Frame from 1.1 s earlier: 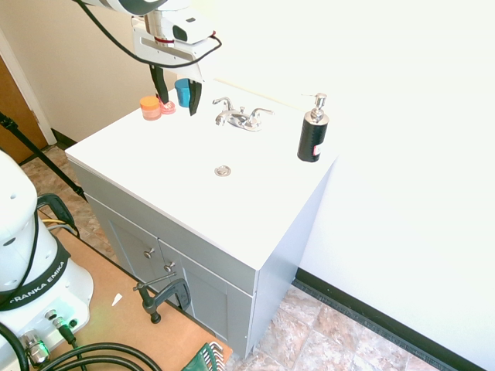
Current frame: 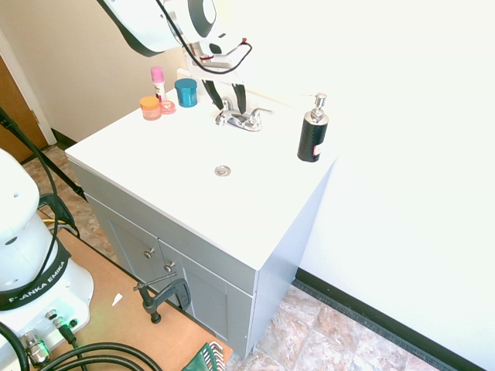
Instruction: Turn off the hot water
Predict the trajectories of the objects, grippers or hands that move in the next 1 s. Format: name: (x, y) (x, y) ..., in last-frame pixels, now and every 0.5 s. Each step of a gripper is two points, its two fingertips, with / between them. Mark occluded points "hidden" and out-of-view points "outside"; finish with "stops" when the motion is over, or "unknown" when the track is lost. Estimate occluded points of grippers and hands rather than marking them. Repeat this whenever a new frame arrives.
robot gripper with black fingers: (221, 109)/(242, 113) (219, 107)/(240, 111) (217, 99)/(237, 103)

